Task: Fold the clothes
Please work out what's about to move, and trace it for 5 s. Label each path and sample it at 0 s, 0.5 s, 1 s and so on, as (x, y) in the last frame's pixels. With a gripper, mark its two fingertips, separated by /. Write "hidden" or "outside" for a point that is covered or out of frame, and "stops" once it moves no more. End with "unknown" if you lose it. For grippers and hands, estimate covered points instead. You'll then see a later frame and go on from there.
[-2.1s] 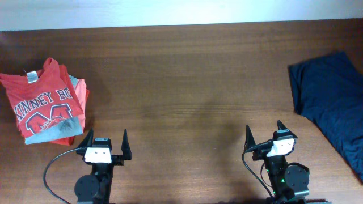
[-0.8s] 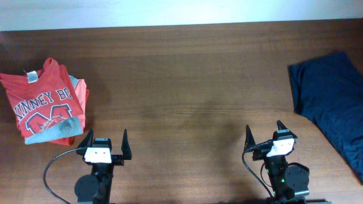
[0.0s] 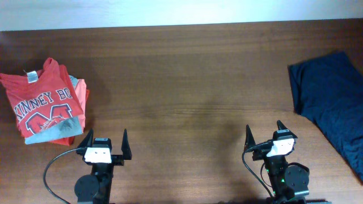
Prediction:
navy blue shorts: (336, 103) (336, 103) (336, 103) (336, 103) (335, 103) (319, 101) (266, 98) (240, 100) stops
robot's left gripper: (93, 130)/(125, 130) (97, 131)/(127, 133) (93, 110)/(125, 112) (111, 108)/(138, 111) (112, 107)/(139, 111) (112, 106)/(139, 110) (111, 103)/(138, 107) (108, 94)/(136, 98) (134, 70)/(160, 76) (178, 61)/(198, 72) (181, 77)/(199, 86)
robot's right gripper: (248, 126)/(277, 121) (253, 128)/(283, 126) (273, 110)/(307, 113) (301, 96)/(330, 108) (300, 111)/(321, 120) (293, 113)/(293, 113) (223, 110)/(223, 110) (217, 107)/(226, 102) (269, 105)/(295, 114) (275, 121)/(290, 130) (273, 124)/(289, 133)

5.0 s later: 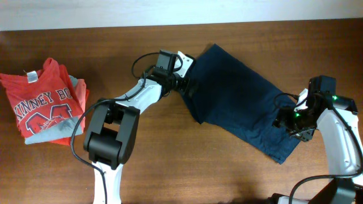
navy blue shorts: (240, 100) (242, 103) (226, 107) (210, 111) (194, 115) (194, 115) (194, 115) (193, 114) (191, 112) stops
robot's left gripper: (181, 76)/(200, 86) (184, 88)/(184, 88) (155, 101)/(155, 101) (134, 126)/(138, 125) (124, 84)/(146, 82) (137, 74)/(154, 75) (142, 75)/(154, 77) (150, 79)/(151, 79) (147, 70)/(150, 70) (145, 71)/(151, 72) (144, 71)/(151, 72)
robot's right gripper: (273, 124)/(289, 133) (272, 124)/(290, 134) (274, 124)/(292, 133) (278, 119)/(296, 126) (270, 115)/(292, 123) (270, 116)/(291, 123) (270, 116)/(291, 124) (272, 117)/(288, 122) stops

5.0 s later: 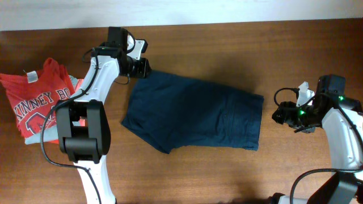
robot's left gripper: (144, 71)/(151, 72) (143, 71)/(151, 71) (144, 68)/(153, 69) (138, 67)/(149, 68) (141, 74)/(151, 75) (143, 73)/(153, 75) (146, 73)/(153, 74) (148, 80)/(148, 80) (144, 78)/(144, 79) stops
robot's right gripper: (273, 117)/(288, 122) (273, 117)/(288, 122) (273, 117)/(288, 122) (273, 117)/(288, 122) (273, 117)/(288, 123) (273, 117)/(288, 123) (273, 117)/(288, 123) (275, 117)/(286, 121) (260, 100)/(272, 104) (246, 93)/(258, 95) (250, 93)/(257, 95)

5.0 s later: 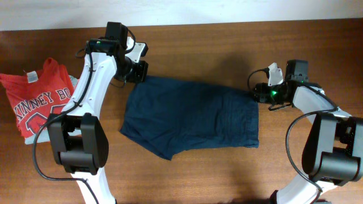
navy blue shorts: (188, 115) (187, 114) (188, 101) (195, 103) (203, 123) (204, 124) (204, 124) (204, 124) (201, 78) (203, 77) (201, 90)
robot's left gripper: (144, 79)/(144, 79) (144, 78)/(144, 78) (127, 63)/(127, 63) (124, 70)/(128, 70) (122, 75)/(129, 75) (148, 83)/(157, 84) (154, 95)/(162, 94) (162, 94)/(162, 94) (149, 32)/(149, 32) (144, 59)/(144, 59) (131, 75)/(131, 75)
robot's right gripper: (250, 93)/(257, 95) (253, 96)/(253, 96) (273, 79)/(273, 79) (280, 94)/(280, 94) (280, 97)/(281, 97) (281, 97)/(281, 97) (281, 97)/(281, 97) (281, 97)/(281, 97) (282, 69)/(282, 69) (275, 83)/(275, 83) (279, 115)/(279, 115)

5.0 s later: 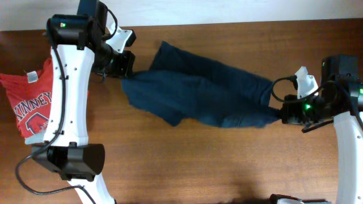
navy blue shorts: (201, 90) (201, 95) (207, 96) (209, 96) (208, 95) (208, 95) (208, 95) (206, 96) (204, 97) (206, 100) (221, 102)
robot's left gripper: (131, 75)/(131, 75) (137, 55)/(137, 55) (151, 49)/(151, 49) (158, 49)/(159, 49) (153, 53)/(170, 59) (153, 61)/(167, 65) (158, 81)/(167, 85) (154, 99)/(158, 100) (154, 99)/(158, 100) (155, 101)/(159, 102) (159, 90)/(163, 91)
robot's right gripper: (279, 115)/(279, 115) (283, 106)/(283, 106) (284, 96)/(284, 96) (284, 94)/(285, 94) (277, 89)/(302, 95) (274, 104)/(296, 114) (265, 115)/(282, 125) (259, 115)/(274, 125) (250, 110)/(260, 115) (259, 117)/(259, 117) (280, 107)/(280, 107)

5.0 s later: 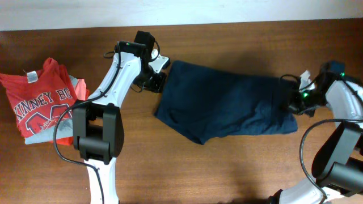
navy blue shorts: (221, 102) (220, 102) (219, 102) (216, 103) (212, 105) (217, 106) (222, 105) (216, 105) (204, 106) (195, 106) (193, 106)
robot's left gripper: (159, 90)/(163, 91) (176, 93)/(178, 94) (208, 100)/(211, 101) (219, 99)/(222, 100) (230, 109)/(232, 109) (231, 108)/(237, 108) (212, 99)/(218, 98) (177, 96)/(182, 94) (172, 98)/(178, 97) (169, 102)/(175, 101) (151, 92)/(162, 92)
robot's right gripper: (280, 107)/(280, 107) (266, 93)/(267, 93) (263, 95)/(264, 95) (266, 93)/(266, 93) (242, 97)/(242, 97) (246, 92)/(246, 92) (254, 87)/(255, 87) (256, 87)/(256, 86) (220, 87)/(220, 86) (202, 87)/(202, 87) (199, 88)/(199, 88)

